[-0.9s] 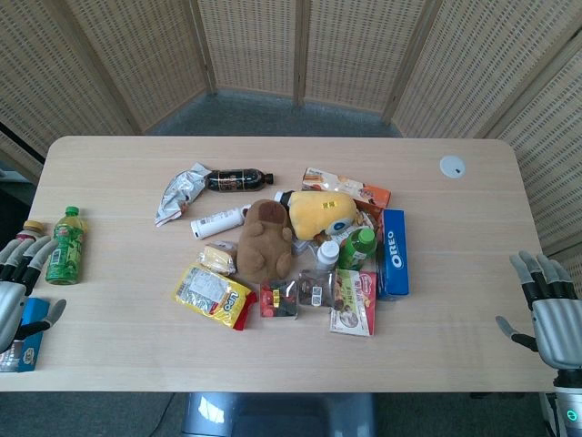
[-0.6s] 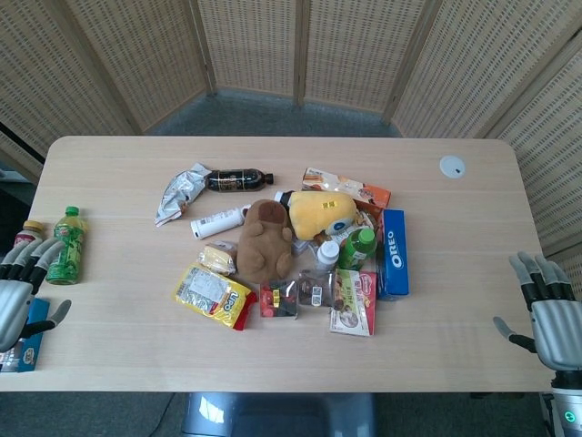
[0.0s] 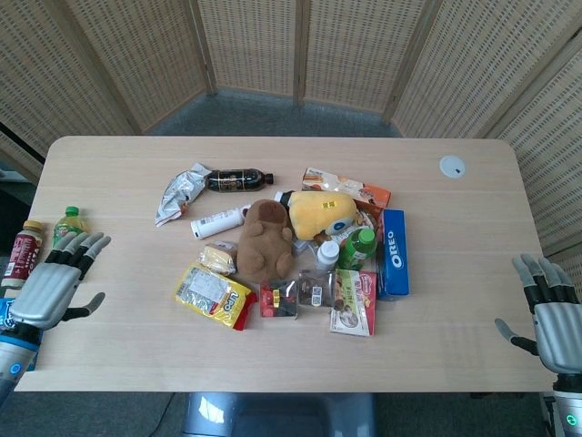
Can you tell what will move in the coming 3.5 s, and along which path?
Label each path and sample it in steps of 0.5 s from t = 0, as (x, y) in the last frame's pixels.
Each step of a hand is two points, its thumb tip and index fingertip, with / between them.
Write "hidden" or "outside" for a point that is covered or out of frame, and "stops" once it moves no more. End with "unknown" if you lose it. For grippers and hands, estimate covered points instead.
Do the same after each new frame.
small cake in clear wrapper: (218, 258) (218, 258) (218, 258) (218, 257) (219, 255) (216, 251) (204, 239) (196, 231)
left robot hand: (103, 294)/(109, 238) (169, 285)/(181, 231) (211, 282)/(225, 231) (222, 277)/(233, 226) (224, 268)/(231, 223) (222, 263)/(227, 230) (211, 251)/(216, 219) (205, 244)/(210, 213)
right robot hand: (497, 320)/(515, 259) (511, 324)/(532, 263) (519, 326)/(542, 265) (519, 327)/(542, 267) (520, 328)/(542, 267) (517, 326)/(538, 265) (509, 324)/(529, 263) (504, 322)/(523, 261)

